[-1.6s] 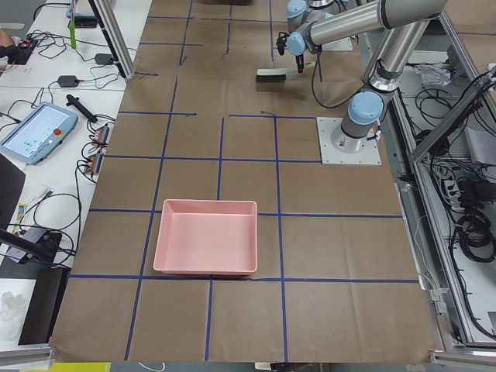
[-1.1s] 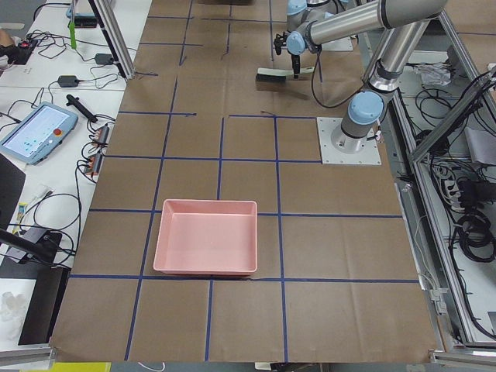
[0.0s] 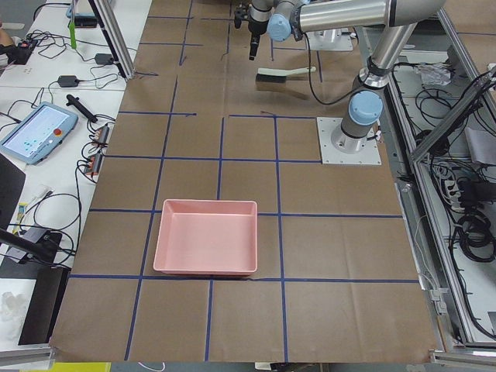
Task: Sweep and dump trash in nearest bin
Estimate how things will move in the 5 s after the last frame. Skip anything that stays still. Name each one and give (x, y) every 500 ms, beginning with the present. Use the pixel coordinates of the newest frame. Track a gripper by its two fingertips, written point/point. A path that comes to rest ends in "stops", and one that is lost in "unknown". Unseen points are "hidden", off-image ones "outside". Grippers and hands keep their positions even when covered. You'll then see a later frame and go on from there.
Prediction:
robot's left gripper: (252, 60)/(254, 46) (250, 65)/(252, 51) (253, 69)/(254, 54) (265, 63)/(265, 46) (269, 63)/(269, 47) (266, 62)/(270, 46) (266, 61)/(272, 46) (267, 62)/(272, 47) stops

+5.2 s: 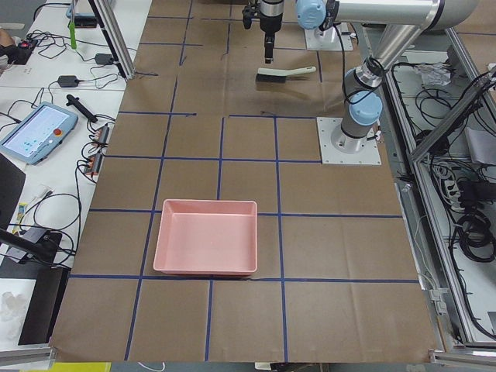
pale green dustpan: hidden hidden hidden hidden hidden hidden hidden hidden (207, 3) (201, 13) (200, 32)
robot's left gripper: (268, 63)/(269, 48) (259, 58)/(260, 43) stops
robot's right gripper: outside outside outside outside outside outside outside outside outside (226, 6)/(225, 3) (224, 28)/(223, 24)

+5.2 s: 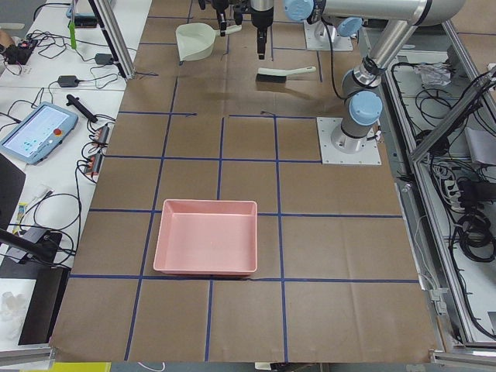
pale green dustpan: (199, 40) (202, 55) (202, 66) (200, 70) stops
robot's right gripper: (224, 38)/(223, 34) (225, 56)/(225, 52) (225, 62)/(225, 58) (222, 68)/(222, 64) (221, 70)/(222, 66) (220, 69)/(221, 63) (218, 67)/(219, 55) (220, 50)/(219, 39) (229, 28)/(226, 16) (240, 7)/outside outside

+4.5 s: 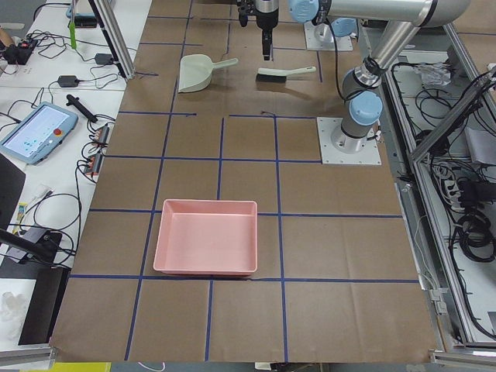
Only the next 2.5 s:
robot's right gripper: (240, 6)/outside outside outside outside stops

